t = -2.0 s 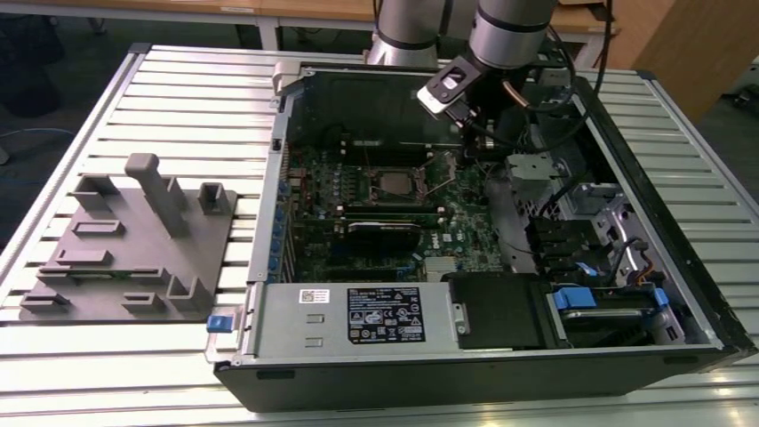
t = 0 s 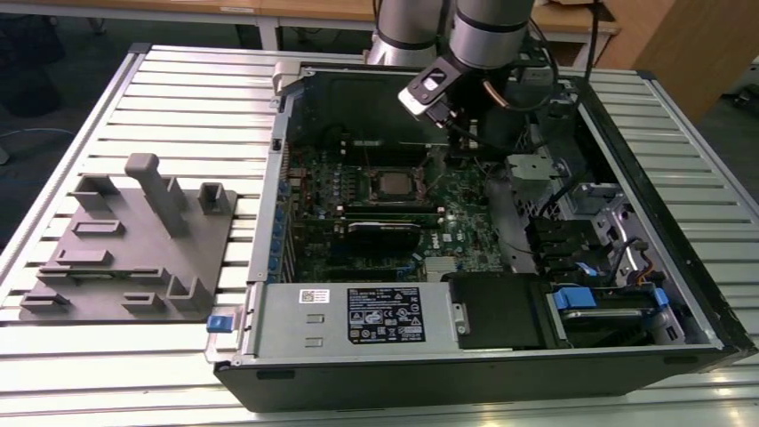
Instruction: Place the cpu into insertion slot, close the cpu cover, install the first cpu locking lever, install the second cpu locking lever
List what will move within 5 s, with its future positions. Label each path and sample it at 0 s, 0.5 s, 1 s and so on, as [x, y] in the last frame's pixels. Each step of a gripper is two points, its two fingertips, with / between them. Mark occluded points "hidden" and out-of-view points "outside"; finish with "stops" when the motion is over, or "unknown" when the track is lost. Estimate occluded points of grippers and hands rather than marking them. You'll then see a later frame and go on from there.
metal cpu cover: [432, 170] [422, 173] [413, 177] [404, 181] [396, 184] stops
gripper: [453, 166]/[453, 166] [444, 166]/[444, 165] [433, 165]/[433, 165] [425, 165]/[425, 164] [425, 165]/[425, 164] [417, 165]/[417, 165] [416, 166]/[416, 165] [415, 168]/[415, 168] [414, 169]/[414, 169] stops

